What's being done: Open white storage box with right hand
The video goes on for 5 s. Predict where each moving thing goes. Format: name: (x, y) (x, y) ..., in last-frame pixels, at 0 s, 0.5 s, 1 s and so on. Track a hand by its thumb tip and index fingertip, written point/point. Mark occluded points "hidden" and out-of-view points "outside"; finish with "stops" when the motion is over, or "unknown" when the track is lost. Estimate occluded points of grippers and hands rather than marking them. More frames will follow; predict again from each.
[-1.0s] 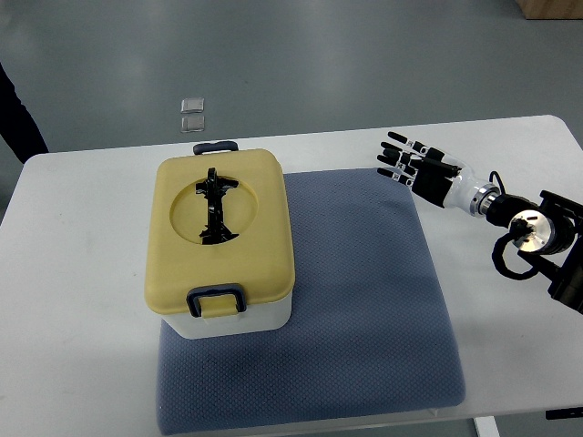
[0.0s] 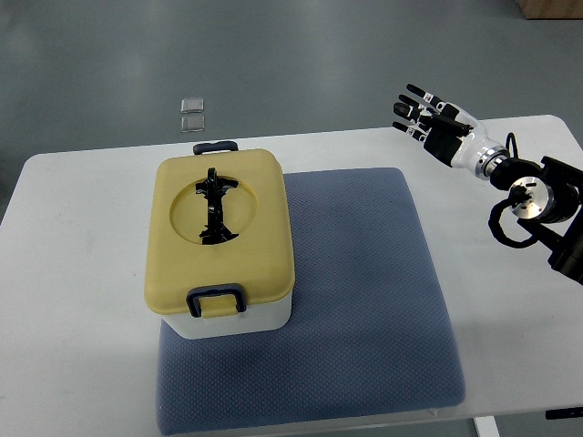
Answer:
yellow lid with black handle: (220, 229) (220, 229) (220, 229) (220, 229) (220, 229) (220, 229) (220, 229) (215, 213) (230, 181) (330, 101) (390, 154)
right white and black robot hand: (395, 108)/(408, 87) (331, 82)/(331, 20) (270, 129)/(202, 56) (253, 165)/(168, 131) (241, 187)/(149, 172) (240, 200)/(151, 185) (230, 206)/(175, 204) (218, 183)/(180, 186) (231, 141)/(203, 144) (346, 50)/(322, 44) (405, 118)/(385, 113)

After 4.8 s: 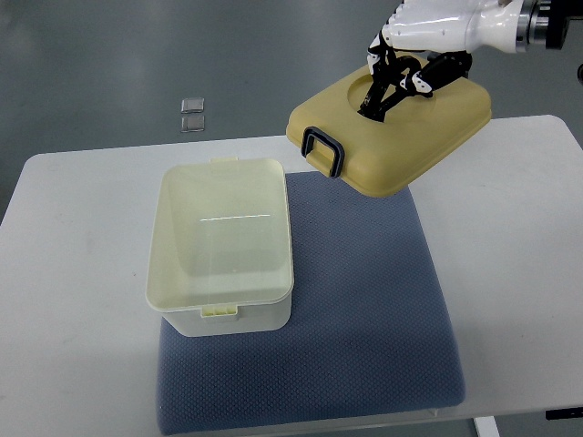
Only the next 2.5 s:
yellow lid with black handle: (389, 125) (391, 195) (380, 233) (373, 251) stops
right white and black robot hand: (404, 86)/(383, 81) (406, 164)/(387, 160) (393, 206)/(338, 176) (403, 220)/(331, 175) (338, 144)/(323, 67) (346, 120)/(348, 95)

